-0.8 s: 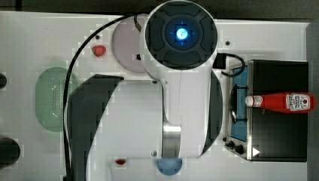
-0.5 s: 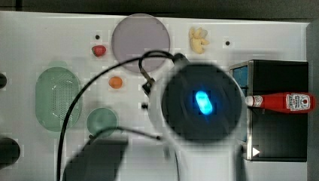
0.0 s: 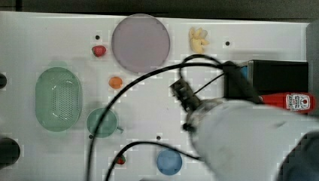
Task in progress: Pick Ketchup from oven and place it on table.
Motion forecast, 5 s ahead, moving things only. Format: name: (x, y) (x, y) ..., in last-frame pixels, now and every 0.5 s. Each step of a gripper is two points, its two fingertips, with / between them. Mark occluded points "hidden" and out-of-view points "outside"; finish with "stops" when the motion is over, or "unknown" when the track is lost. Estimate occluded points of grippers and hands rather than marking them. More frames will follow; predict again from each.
red ketchup bottle: (282, 103) (282, 103) (282, 103) (282, 103) (282, 103) (282, 101) (280, 100) (271, 95) hidden hidden hidden
gripper: (205, 130)/(181, 95) (250, 114)/(238, 83) (289, 115)/(284, 85) (297, 111)/(295, 84) (291, 115)/(290, 89) (296, 111)/(297, 89) (294, 110)/(295, 92) (281, 101)/(280, 81) (232, 67)/(224, 44) (166, 71)/(152, 54) (163, 84)/(150, 69)

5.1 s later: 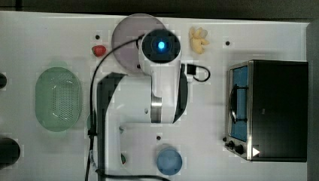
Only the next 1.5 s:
gripper: (165, 89)/(152, 74) (170, 107)/(160, 95) (174, 114)/(162, 100) (175, 107)/(161, 89)

